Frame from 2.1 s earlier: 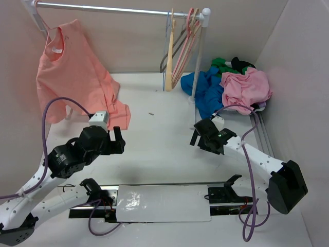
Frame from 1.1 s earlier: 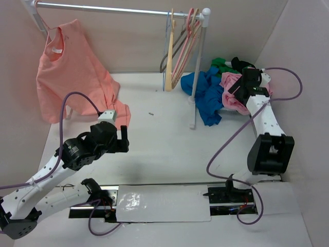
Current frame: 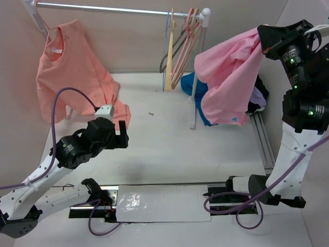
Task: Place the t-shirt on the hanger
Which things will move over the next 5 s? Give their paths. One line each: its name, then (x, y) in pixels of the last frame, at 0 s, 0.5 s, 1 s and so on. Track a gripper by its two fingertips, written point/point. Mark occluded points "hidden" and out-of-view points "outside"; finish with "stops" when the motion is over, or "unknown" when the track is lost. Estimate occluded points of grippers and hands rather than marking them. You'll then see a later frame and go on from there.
pink t-shirt: (230, 77) (213, 129) (197, 143) (184, 142) (186, 141) (184, 140) (163, 129) (134, 119) (134, 123) stops
robot's left gripper: (109, 137)/(127, 137) (104, 133)/(123, 134) (110, 137)/(129, 137) (126, 155)/(141, 154) (148, 152)/(162, 150) (154, 143)/(154, 143) (122, 103)/(122, 103) (113, 122)/(128, 121) (119, 151)/(131, 147) (120, 140)/(120, 140) (110, 103)/(110, 103)
robot's right gripper: (260, 26)/(260, 26) (213, 95)/(213, 95) (163, 127)/(163, 127) (189, 121)/(203, 126) (215, 135)/(227, 146) (217, 140)/(217, 140) (197, 123)/(197, 123) (167, 149)/(167, 149) (168, 143)/(168, 143) (170, 141)/(170, 141) (169, 127)/(169, 127)

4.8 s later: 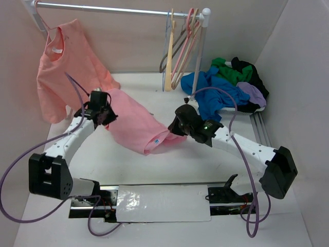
pink t-shirt: (136, 123) (136, 123) (136, 123) (135, 121) (131, 127) (130, 133) (133, 131) (138, 128) stops
robot's left gripper: (114, 118)/(114, 118) (115, 145)/(126, 139) (124, 144)/(132, 140) (119, 105)/(119, 105) (107, 132)/(122, 130) (111, 150)/(124, 146) (117, 149)/(130, 144) (133, 153)/(144, 152) (137, 164)/(148, 163) (140, 160)/(145, 159) (142, 155)/(142, 155)
robot's right gripper: (170, 128)/(170, 128) (170, 130)/(170, 130) (170, 130)/(170, 130) (166, 125)/(166, 125) (152, 159)/(161, 159) (157, 156)/(167, 158) (176, 149)/(176, 149) (186, 143)/(199, 147) (187, 142)/(202, 147) (187, 142)/(202, 146) (176, 151)/(193, 150)

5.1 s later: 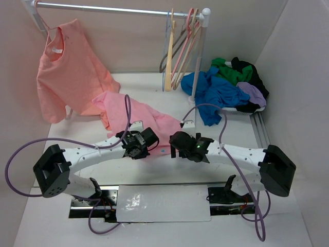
pink t-shirt: (140, 126) (140, 126) (140, 126) (140, 126) (164, 135) (173, 147) (171, 147) stops
robot's left gripper: (142, 154)/(142, 154) (142, 150)/(142, 150) (143, 149)/(143, 149) (142, 148)/(142, 148) (143, 130)/(143, 130) (139, 130)/(139, 130) (127, 102)/(140, 101) (138, 59)/(150, 60) (147, 43)/(158, 43) (156, 40)/(166, 40) (157, 40)/(167, 41)
robot's right gripper: (175, 151)/(192, 149) (170, 147)/(187, 145) (173, 146)/(188, 146) (183, 142)/(186, 143) (201, 128)/(201, 128) (195, 128)/(195, 128) (191, 129)/(191, 129) (190, 131)/(190, 131) (191, 134)/(191, 134) (190, 135)/(190, 135) (189, 136)/(189, 136)

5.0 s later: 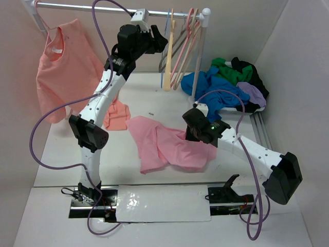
pink t-shirt: (170, 146) (170, 146) (170, 146) (170, 146) (170, 146) (170, 146) (170, 147) (171, 147) (172, 148) (173, 149) (177, 152)
blue wire hanger: (166, 51) (160, 50) (157, 47) (151, 46) (134, 98) (134, 145) (142, 157) (147, 151) (148, 146) (149, 146) (151, 141)
robot's left gripper: (157, 41)/(167, 41) (162, 40)/(163, 40) (160, 39)/(160, 39) (151, 33)/(151, 33) (130, 78)/(130, 78) (133, 151)/(133, 151) (143, 153)/(143, 153) (149, 141)/(149, 141) (148, 142)/(148, 142) (151, 141)/(151, 141) (158, 139)/(158, 139)
robot's right gripper: (189, 136)/(189, 136) (189, 136)/(189, 136) (188, 136)/(188, 136) (187, 136)/(187, 136) (187, 136)/(187, 136) (190, 139)/(190, 139) (192, 143)/(192, 143) (193, 145)/(193, 145) (193, 145)/(193, 145) (192, 143)/(192, 143) (191, 142)/(191, 142)

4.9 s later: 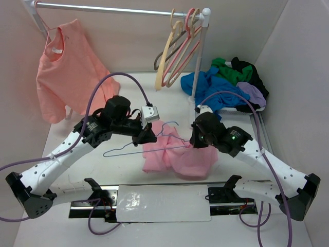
pink t-shirt: (177, 152) (176, 151) (176, 150) (176, 150) (176, 150) (176, 150) (174, 149) (171, 147) (169, 143) (165, 140) (165, 141)
blue wire hanger: (154, 143) (144, 137) (147, 142) (149, 144) (155, 143) (163, 143) (170, 145) (166, 141) (162, 139) (160, 137) (161, 136)
robot's left gripper: (157, 140)/(157, 140) (146, 131)/(146, 131) (148, 138)/(148, 138) (148, 140)/(148, 140) (156, 138)/(156, 138) (166, 135)/(166, 135) (174, 141)/(174, 141) (169, 136)/(169, 136) (159, 133)/(159, 133) (154, 130)/(154, 130) (154, 130)/(154, 130)
robot's right gripper: (191, 141)/(191, 141) (196, 142)/(196, 142) (196, 141)/(196, 141) (195, 141)/(195, 141) (193, 141)/(193, 141) (190, 140)/(190, 140) (181, 135)/(181, 135) (172, 138)/(175, 137) (175, 129)/(182, 129) (157, 121)/(168, 124) (151, 116)/(158, 119)

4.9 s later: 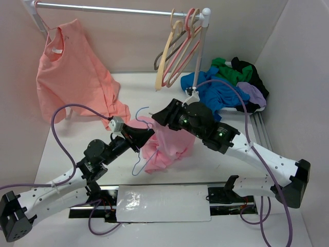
pink t-shirt: (165, 141) (167, 140) (168, 139) (170, 139) (174, 137) (181, 134) (183, 134) (179, 127) (174, 127) (172, 135) (172, 134)
blue wire hanger: (159, 137) (167, 134) (173, 131) (178, 131) (185, 127) (193, 122) (192, 121) (185, 117) (180, 119) (177, 126) (177, 125)
robot's left gripper: (153, 130)/(153, 130) (155, 131)/(155, 131) (143, 130)/(152, 136) (145, 140)/(157, 140) (151, 144)/(151, 144) (151, 143)/(151, 143) (151, 146)/(151, 146) (151, 124)/(151, 124) (156, 112)/(156, 112) (158, 129)/(158, 129) (161, 130)/(161, 130)
robot's right gripper: (153, 116)/(160, 118) (155, 117)/(155, 117) (171, 119)/(171, 119) (175, 120)/(175, 120) (185, 115)/(185, 115) (194, 108)/(194, 108) (197, 105)/(197, 105) (187, 103)/(187, 103) (190, 97)/(190, 97) (183, 111)/(183, 111) (182, 110)/(182, 110)

